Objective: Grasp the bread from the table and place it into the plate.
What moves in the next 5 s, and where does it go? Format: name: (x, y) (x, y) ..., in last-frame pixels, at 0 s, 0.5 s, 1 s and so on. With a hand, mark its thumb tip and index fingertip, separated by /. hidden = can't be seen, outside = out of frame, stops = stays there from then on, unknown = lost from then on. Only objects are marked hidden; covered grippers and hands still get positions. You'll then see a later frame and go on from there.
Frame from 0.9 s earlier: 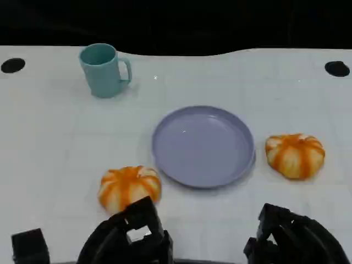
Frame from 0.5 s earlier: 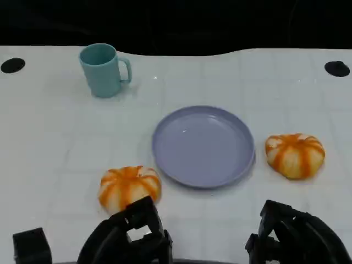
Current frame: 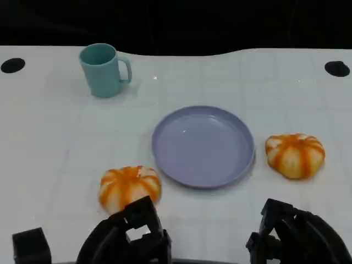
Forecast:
orange striped bread: (130, 191) (130, 191) (130, 191) (130, 191) (130, 190) (132, 184) (131, 178) (125, 166) (138, 151) (164, 140) (178, 139)
left robot hand: (166, 233)/(161, 234) (167, 231)/(177, 196) (148, 222)/(160, 163) (137, 218)/(149, 149) (137, 218)/(148, 159) (139, 208)/(147, 164) (143, 199)/(144, 164) (139, 186)/(137, 153) (151, 173)/(150, 137) (175, 161)/(177, 125) (185, 158)/(192, 117)
right robot hand: (254, 235)/(261, 234) (247, 236)/(255, 235) (246, 236)/(253, 235) (245, 236)/(252, 235) (245, 236)/(253, 235) (246, 237)/(254, 236) (246, 238)/(254, 237) (246, 238)/(254, 237) (247, 239)/(255, 238) stops

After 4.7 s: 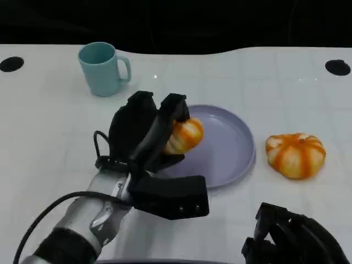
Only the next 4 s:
orange striped bread: (175, 135) (181, 142) (187, 148) (193, 155) stops
left robot hand: (184, 157)/(188, 120) (185, 159)/(196, 114) (185, 162)/(204, 109) (186, 164)/(212, 103) (183, 182)/(195, 148) (180, 200)/(178, 192) (176, 212)/(172, 207) (171, 224)/(167, 222) (168, 231)/(163, 231)

